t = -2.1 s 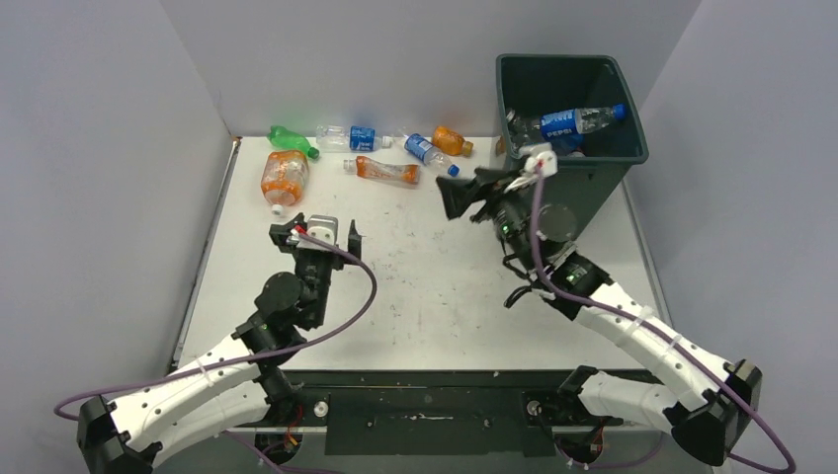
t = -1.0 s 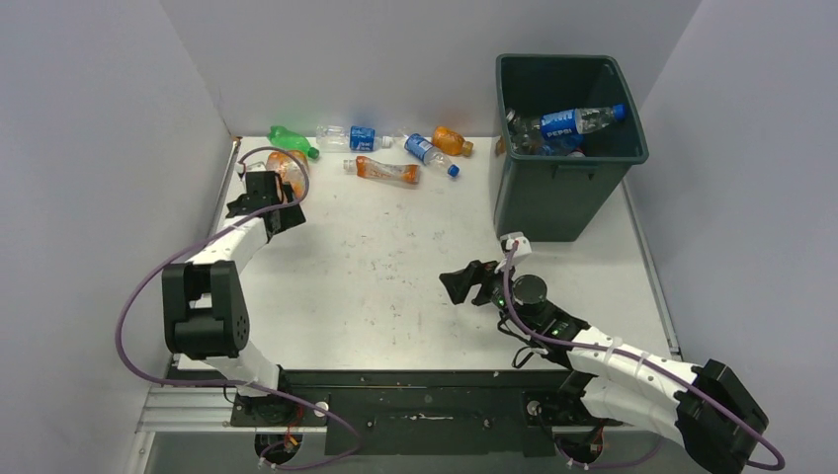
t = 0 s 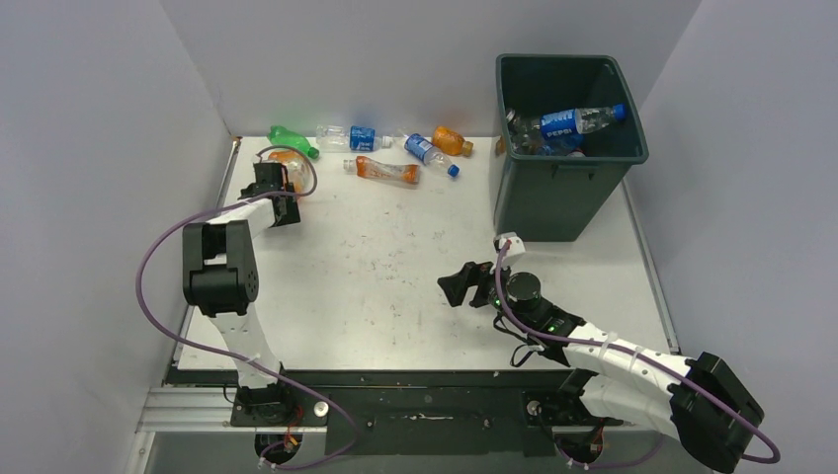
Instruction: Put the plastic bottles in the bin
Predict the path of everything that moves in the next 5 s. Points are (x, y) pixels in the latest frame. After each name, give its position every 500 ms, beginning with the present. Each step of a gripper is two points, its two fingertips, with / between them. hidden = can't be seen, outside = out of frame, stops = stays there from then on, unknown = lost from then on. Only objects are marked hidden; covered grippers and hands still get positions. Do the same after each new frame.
large orange-labelled bottle: (289, 175) (289, 175) (289, 174) (292, 172) (296, 169) (295, 171) (292, 173) (300, 172) (348, 161) (410, 229) (409, 234)
robot's left gripper: (260, 225)/(286, 221) (267, 219)/(280, 217) (274, 216)/(276, 216) (251, 208)/(287, 201) (262, 205)/(292, 206) (269, 203)/(289, 204) (274, 205)/(285, 205) (273, 211)/(283, 211) (325, 196)/(337, 200) (379, 254)/(386, 265) (373, 253)/(381, 265)
robot's right gripper: (439, 280)/(468, 272) (438, 277)/(466, 269) (439, 277)/(468, 269) (439, 275)/(468, 268) (436, 281)/(464, 272) (436, 283)/(463, 273) (438, 280)/(466, 270) (441, 278)/(469, 269) (437, 260)/(466, 249) (467, 210)/(499, 191) (420, 234)/(447, 214)

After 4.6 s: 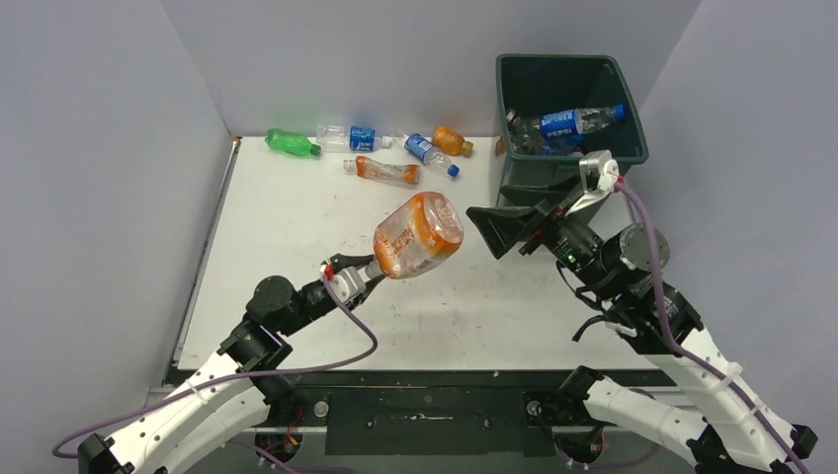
large orange-labelled bottle: (415, 237) (409, 234) (402, 231) (415, 223) (428, 218) (426, 222) (430, 231) (427, 236) (418, 266) (419, 283) (422, 279)
robot's left gripper: (380, 257)/(387, 269) (373, 254)/(381, 265) (371, 253)/(379, 264) (368, 236)/(394, 262) (411, 242)/(408, 261) (414, 237)/(414, 250) (417, 222)/(417, 244) (412, 223)/(411, 236) (407, 236)/(406, 261) (415, 258)/(412, 282) (414, 251)/(412, 288)
robot's right gripper: (466, 207)/(498, 186) (418, 236)/(445, 217) (411, 233)/(427, 224) (440, 227)/(452, 210) (443, 233)/(451, 213) (439, 243)/(448, 221) (444, 253)/(452, 231) (440, 265)/(455, 233) (466, 269)/(488, 225) (427, 295)/(442, 253) (416, 296)/(424, 270)

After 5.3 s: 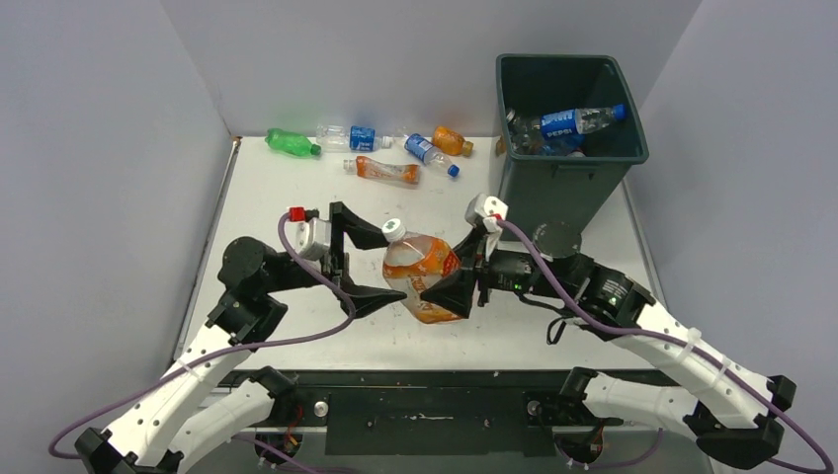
large orange-labelled bottle: (424, 275) (510, 220) (565, 128) (604, 68) (557, 50) (535, 59) (521, 84) (520, 89) hidden hidden (520, 102)
clear bottle with blue label and blue cap: (572, 123) (572, 123) (572, 123) (572, 123) (572, 123) (572, 123) (572, 123) (572, 123) (572, 123) (580, 143) hidden
robot's left gripper: (402, 241)/(406, 293) (364, 220)/(390, 264) (368, 222)/(396, 258) (363, 219)/(393, 251) (360, 221)/(393, 251) stops
robot's right gripper: (422, 290)/(432, 264) (494, 233)/(516, 213) (537, 139)/(575, 137) (584, 73)/(613, 86) (546, 49)/(571, 59) (524, 58)/(550, 65) (512, 58)/(551, 68) (517, 29)/(562, 38) (477, 49)/(522, 48) (501, 53)/(522, 54) (513, 50)/(532, 53)

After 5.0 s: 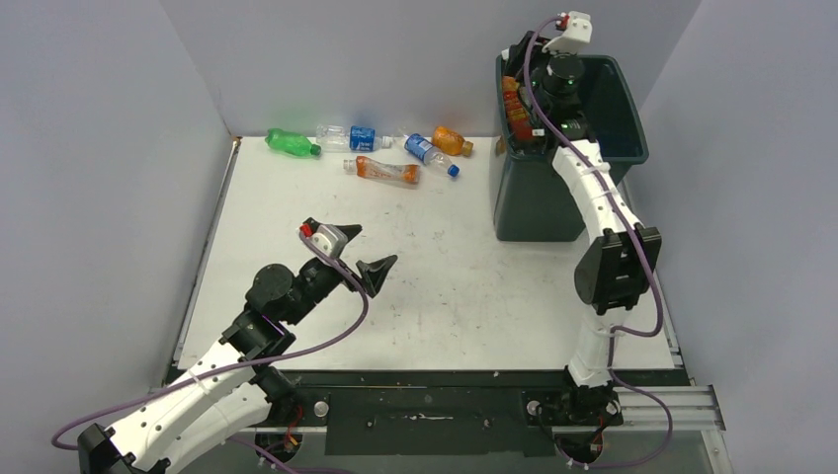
green bottle: (292, 143) (292, 143) (292, 143) (292, 143) (292, 143) (292, 143) (293, 142) (296, 136) (294, 136) (288, 137) (315, 165)
robot's left gripper: (363, 227)/(396, 255) (335, 218)/(376, 235) (283, 206)/(318, 190) (276, 190)/(293, 159) (281, 159)/(292, 128) (292, 169)/(303, 140) (299, 159)/(308, 131) (305, 150)/(308, 136) (305, 154)/(309, 140) (301, 159)/(304, 145) (310, 170)/(315, 157)
robot's right gripper: (512, 48)/(537, 53) (482, 64)/(513, 63) (432, 230)/(457, 220) (420, 286)/(445, 272) (422, 305)/(448, 290) (425, 305)/(453, 290) (426, 304)/(455, 289) (428, 302)/(458, 288) (430, 301)/(460, 288) (429, 299)/(458, 286) (408, 284)/(437, 267)

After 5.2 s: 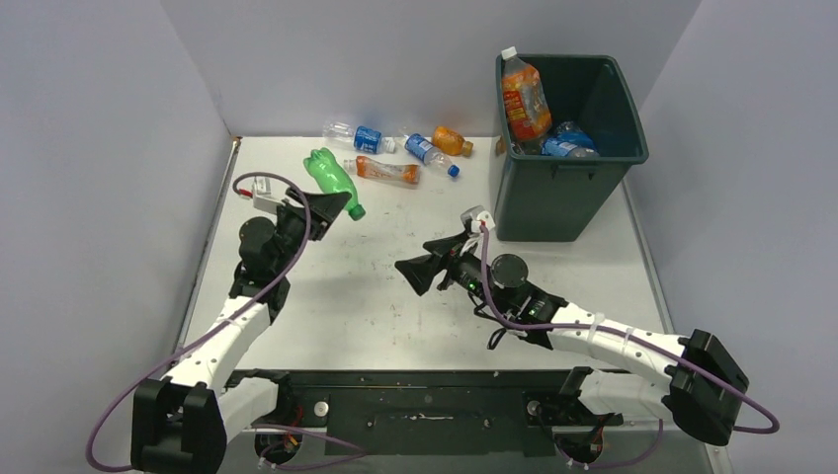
green bottle: (334, 182) (346, 194) (347, 196) (354, 201) (407, 214) (417, 249) (419, 276) (419, 269) (419, 260) stops
robot's left gripper: (342, 202)/(347, 194) (354, 214)/(357, 211) (358, 216)/(362, 216) (360, 219)/(365, 219) (336, 197)/(369, 208) (384, 229)/(395, 277) (418, 254)/(411, 297) (425, 257)/(425, 277) (420, 249)/(431, 271) (417, 250)/(429, 267) (422, 258)/(432, 276)
robot's right gripper: (397, 263)/(423, 244) (369, 260)/(397, 239) (354, 238)/(382, 220) (363, 236)/(372, 229) (425, 248)/(436, 240) (450, 297)/(460, 287) (446, 301)/(454, 291) (436, 306)/(458, 279) (471, 254)/(495, 226) (442, 224)/(473, 207) (410, 237)/(437, 209)

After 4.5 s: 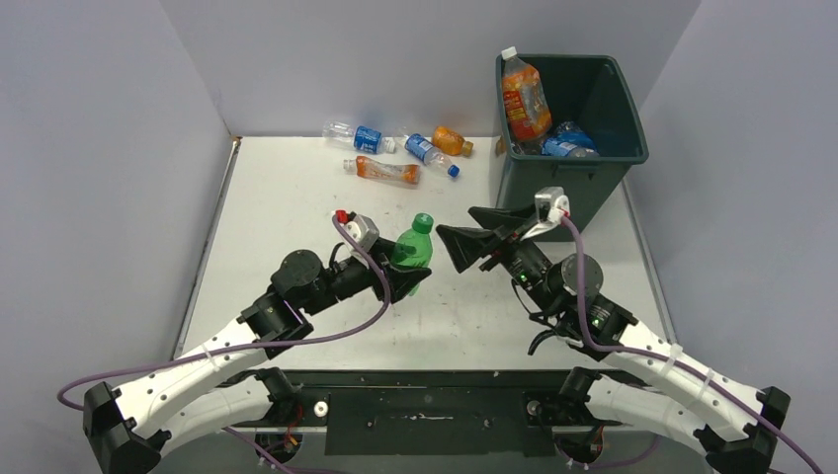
green bottle: (412, 253) (412, 259) (413, 262) (446, 213) (529, 117) (597, 82) (584, 103) (568, 127) stops
robot's left gripper: (418, 251)/(429, 268) (422, 258)/(432, 276) (420, 261)/(430, 280) (411, 257)/(432, 298) (363, 234)/(399, 270) (362, 234)/(400, 269) (372, 238)/(407, 274) (370, 235)/(408, 266) (329, 220)/(374, 226) (347, 214)/(371, 190) (377, 199)/(390, 170)
robot's right gripper: (438, 225)/(469, 207) (409, 236)/(436, 208) (412, 242)/(425, 229) (421, 231)/(430, 222) (557, 78)/(577, 81) (633, 53)/(645, 65) (595, 44)/(629, 70) (562, 18)/(599, 44) (448, 171)/(483, 167) (443, 257)/(475, 250) (440, 273)/(471, 266)

